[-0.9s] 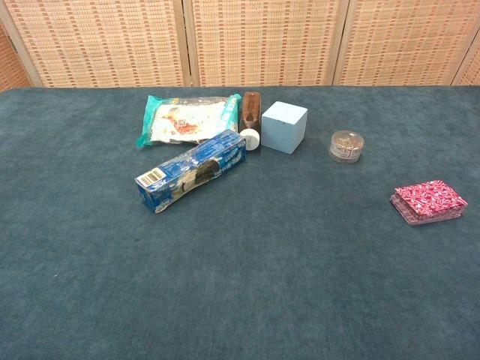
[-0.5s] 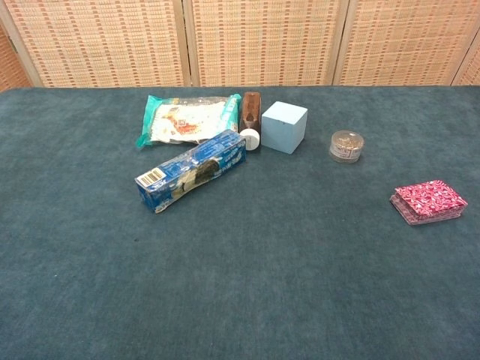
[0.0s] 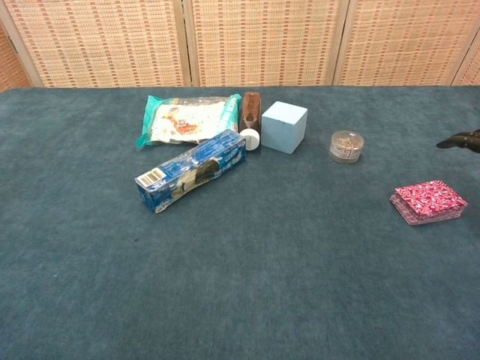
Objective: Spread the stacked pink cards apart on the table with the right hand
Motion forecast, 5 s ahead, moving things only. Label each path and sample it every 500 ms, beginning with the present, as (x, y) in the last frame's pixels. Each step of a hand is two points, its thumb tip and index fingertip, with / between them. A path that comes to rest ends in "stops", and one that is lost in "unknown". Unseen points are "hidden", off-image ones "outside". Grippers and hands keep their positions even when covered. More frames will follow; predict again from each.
pink patterned card stack: (431, 199) (431, 199) (431, 199) (429, 199) (427, 199) (409, 189) (351, 220) (337, 230) stops
right robot hand: (478, 202)/(437, 146) (451, 218)/(408, 169) (441, 218)/(408, 182) (434, 215)/(408, 187) (431, 216)/(408, 187) (414, 208)/(389, 176) (360, 239)/(330, 206) (363, 243)/(314, 186) (419, 217)/(371, 157) (442, 219)/(397, 169) (439, 220)/(400, 181)

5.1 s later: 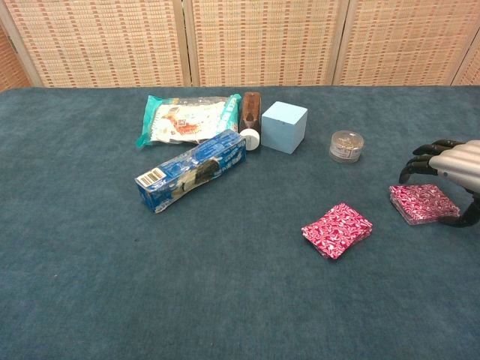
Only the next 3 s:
pink patterned card stack: (425, 203) (424, 203) (425, 204) (424, 203) (421, 200) (427, 245) (429, 270)
right robot hand: (438, 220)/(401, 182) (431, 222)/(400, 187) (429, 220)/(403, 192) (426, 220)/(401, 190) (423, 222)/(395, 187) (434, 268)/(396, 231) (454, 276)/(395, 214)

